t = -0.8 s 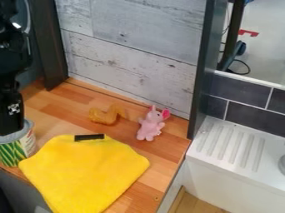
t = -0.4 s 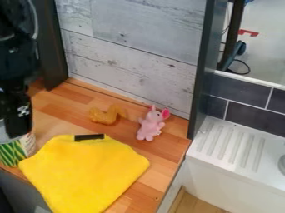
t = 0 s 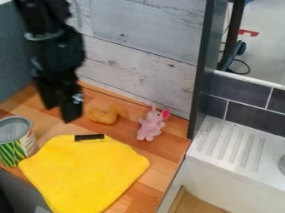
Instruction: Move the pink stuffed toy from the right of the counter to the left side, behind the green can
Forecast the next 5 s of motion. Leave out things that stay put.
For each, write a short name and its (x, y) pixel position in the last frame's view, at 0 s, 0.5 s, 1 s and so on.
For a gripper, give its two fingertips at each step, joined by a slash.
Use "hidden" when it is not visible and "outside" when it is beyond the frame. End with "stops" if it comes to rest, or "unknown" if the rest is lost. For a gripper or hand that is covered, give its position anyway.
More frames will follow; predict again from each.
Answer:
pink plush mouse: (152, 124) (152, 124) (152, 124) (152, 124) (153, 125) (152, 122) (137, 102) (98, 76) (64, 82) (30, 88) (24, 101)
black robot gripper: (50, 108)/(72, 121) (111, 110)/(133, 123) (127, 113)/(149, 126) (133, 117)/(155, 130) (138, 123)/(156, 133) (140, 125)/(150, 129) (125, 105)/(134, 109) (85, 79)/(95, 82) (50, 86)/(59, 88) (14, 92)/(24, 95) (10, 104)/(20, 106)

